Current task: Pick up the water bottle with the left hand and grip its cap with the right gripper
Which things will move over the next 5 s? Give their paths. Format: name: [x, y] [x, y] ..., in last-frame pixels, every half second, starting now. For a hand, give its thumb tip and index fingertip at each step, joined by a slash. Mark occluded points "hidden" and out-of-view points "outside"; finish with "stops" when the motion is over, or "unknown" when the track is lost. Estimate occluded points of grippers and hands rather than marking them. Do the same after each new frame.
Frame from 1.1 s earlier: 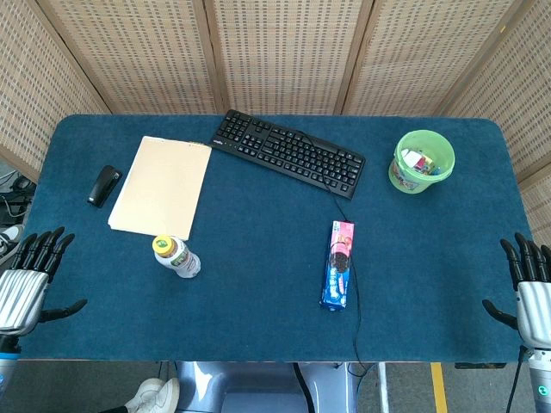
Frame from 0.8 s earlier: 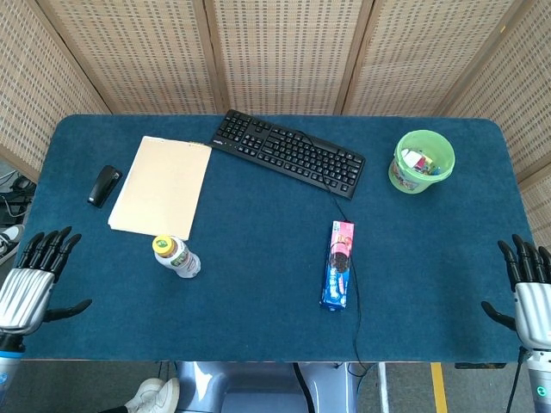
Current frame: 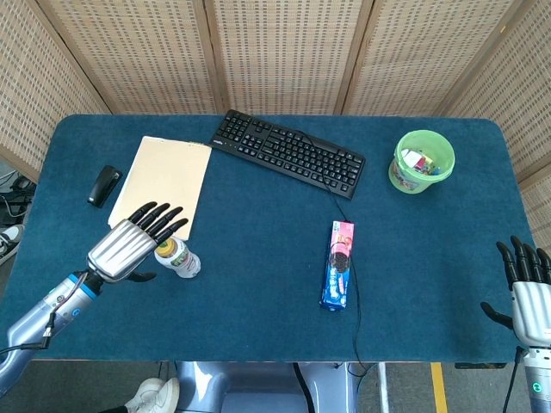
white bottle with yellow cap: [177, 257] [177, 257] [176, 259] [181, 253] [207, 230] [255, 226] [287, 223] [296, 221] stops
left robot hand: [157, 275]/[188, 220] [168, 272]/[196, 221] [168, 272]/[178, 239] [174, 266]/[181, 234] [200, 246]/[205, 209] [250, 242]/[258, 203] [285, 240]/[293, 200] [296, 239]/[303, 198] [297, 238]/[303, 198] [294, 241]/[308, 184] [244, 236]/[255, 153]
right robot hand: [481, 304]/[498, 243] [483, 302]/[499, 242] [483, 302]/[501, 242] [477, 302]/[495, 242] [445, 299]/[462, 236] [381, 277]/[388, 210] [323, 262]/[327, 198] [290, 257]/[298, 194] [281, 248]/[287, 208] [286, 245]/[283, 221] [288, 242]/[285, 223]

